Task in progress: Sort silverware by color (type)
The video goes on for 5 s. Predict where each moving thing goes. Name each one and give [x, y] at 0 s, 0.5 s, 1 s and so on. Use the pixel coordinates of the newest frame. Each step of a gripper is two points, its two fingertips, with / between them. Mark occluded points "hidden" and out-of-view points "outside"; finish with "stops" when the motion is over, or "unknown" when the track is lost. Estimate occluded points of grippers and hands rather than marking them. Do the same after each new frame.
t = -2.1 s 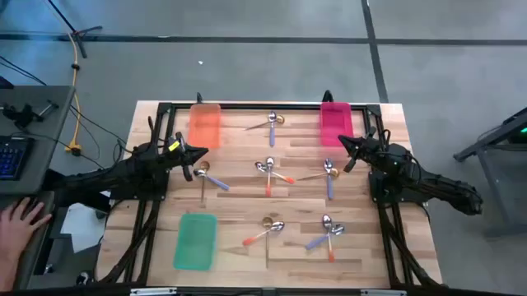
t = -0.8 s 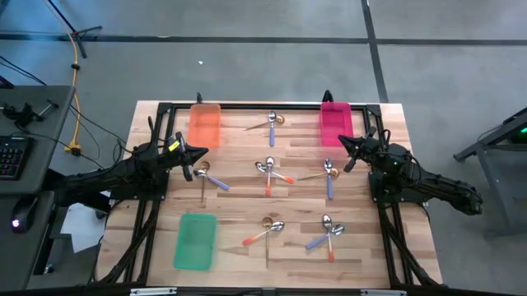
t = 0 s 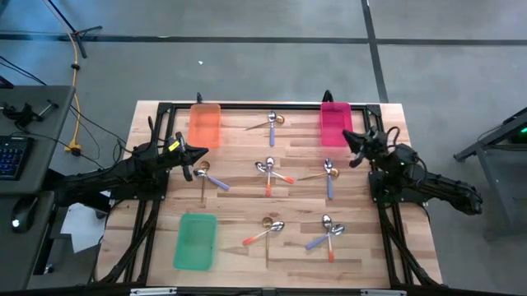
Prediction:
gold spoon: [321, 175] [321, 175] [321, 175] [321, 175] [321, 174] [325, 161] [334, 128] [337, 124] [335, 127] stops
robot's right gripper: [344, 130]/[344, 130] [336, 136]/[336, 136] [315, 169]/[317, 163] [318, 179]/[319, 172] [321, 179]/[321, 176] [314, 166]/[314, 166] [331, 124]/[331, 124] [336, 126]/[336, 126] [333, 131]/[333, 131] [333, 120]/[337, 118] [299, 138]/[299, 138]

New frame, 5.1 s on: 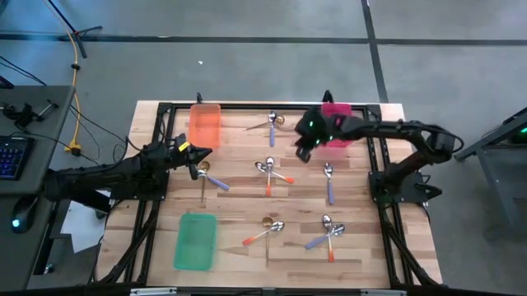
orange-handled spoon: [273, 173] [273, 173] [273, 173] [273, 172] [263, 162] [255, 152] [254, 148] [254, 147] [254, 146] [242, 163] [230, 180]
robot's left gripper: [212, 150]/[212, 150] [213, 149]/[213, 149] [213, 149]/[213, 149] [213, 150]/[213, 150] [214, 150]/[214, 152] [217, 143]/[218, 149] [237, 135]/[238, 142] [251, 135]/[252, 143] [254, 139]/[254, 140] [246, 142]/[246, 142] [234, 167]/[234, 167]
robot's right gripper: [294, 147]/[294, 146] [278, 171]/[280, 166] [275, 177]/[277, 172] [275, 175]/[275, 174] [265, 165]/[266, 165] [253, 153]/[253, 153] [252, 147]/[252, 147] [252, 146]/[252, 146] [252, 146]/[252, 144] [260, 143]/[260, 140] [278, 148]/[278, 148]

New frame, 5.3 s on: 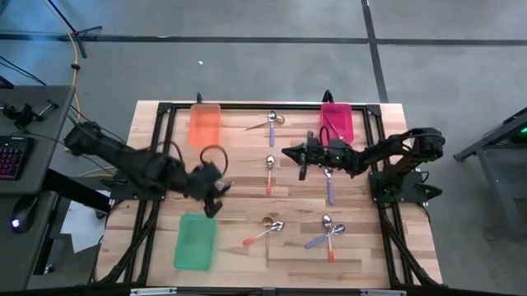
orange-handled spoon: [222, 190] [202, 230] [197, 241] stops
robot's left gripper: [225, 198]/[225, 198] [204, 230]/[204, 230] [200, 234]/[200, 234] [200, 234]/[200, 234] [202, 231]/[203, 233] [214, 220]/[214, 220] [246, 193]/[246, 193] [248, 162]/[248, 162] [240, 168]/[240, 169] [215, 177]/[215, 182] [214, 179]/[212, 184]
robot's right gripper: [282, 151]/[282, 151] [282, 150]/[282, 150] [282, 150]/[282, 150] [282, 150]/[282, 150] [282, 151]/[282, 151] [282, 152]/[282, 152] [291, 153]/[291, 153] [288, 147]/[289, 146] [288, 143]/[289, 140] stops

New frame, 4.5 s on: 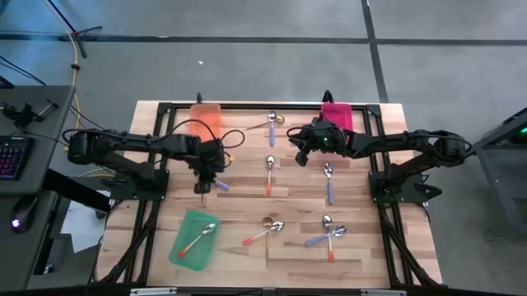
blue-handled spoon: [211, 179] [211, 180] [213, 177] [217, 160] [204, 126] [205, 126] stops
robot's left gripper: [215, 177]/[215, 182] [214, 179]/[212, 184] [214, 179]/[213, 181] [219, 157]/[219, 159] [205, 123]/[206, 124] [204, 123]/[206, 124] [205, 118]/[207, 120] [222, 108]/[222, 109] [243, 124]/[243, 124] [256, 124]/[258, 128] [254, 125]/[256, 129]
robot's right gripper: [289, 140]/[290, 137] [289, 140]/[290, 138] [289, 140]/[290, 138] [289, 140]/[290, 138] [289, 140]/[290, 138] [289, 139]/[291, 137] [290, 138]/[291, 136] [289, 137]/[291, 135] [281, 143]/[282, 140] [282, 149]/[282, 146] [283, 148]/[283, 145]

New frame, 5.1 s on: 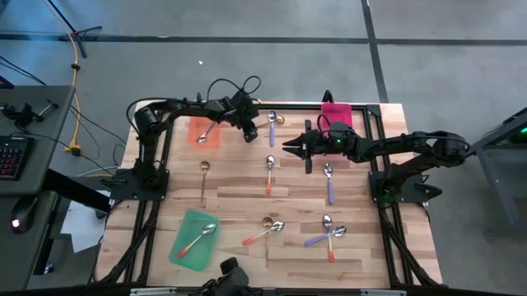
gold spoon: [268, 123] [268, 123] [268, 127] [270, 129] [271, 129] [270, 129] [269, 128] [270, 133] stops
blue-handled spoon: [272, 128] [272, 128] [272, 130] [273, 131] [273, 132] [273, 132] [274, 133] [275, 137] stops
robot's left gripper: [254, 125]/[256, 129] [250, 127]/[250, 129] [249, 131]/[249, 131] [256, 130]/[256, 130] [260, 126]/[261, 131] [255, 126]/[257, 131] [254, 129]/[255, 132] [254, 135]/[254, 135] [264, 136]/[264, 136] [261, 135]/[261, 135] [247, 131]/[247, 131]
robot's right gripper: [283, 148]/[283, 145] [283, 148]/[283, 145] [283, 149]/[284, 146] [287, 143]/[289, 139] [283, 138]/[286, 133] [284, 139]/[287, 134] [284, 140]/[287, 134] [287, 145]/[290, 140] [289, 143]/[294, 139] [286, 140]/[289, 132] [279, 137]/[279, 129]

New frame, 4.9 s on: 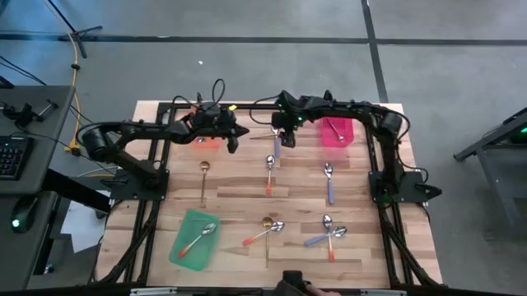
gold spoon: [272, 136] [272, 136] [272, 136] [309, 126] [334, 122] stops
robot's left gripper: [249, 131]/[249, 131] [244, 134]/[244, 134] [244, 133]/[244, 133] [243, 132]/[243, 132] [243, 132]/[243, 132] [243, 131]/[243, 131] [244, 135]/[244, 135] [249, 160]/[249, 160] [252, 192]/[252, 196] [257, 221]/[257, 228] [263, 226]/[264, 234]
robot's right gripper: [279, 138]/[279, 130] [280, 139]/[280, 133] [281, 136]/[281, 136] [302, 129]/[302, 129] [336, 126]/[336, 126] [338, 130]/[338, 130] [335, 123]/[339, 121] [304, 150]/[305, 149] [292, 154]/[292, 154] stops

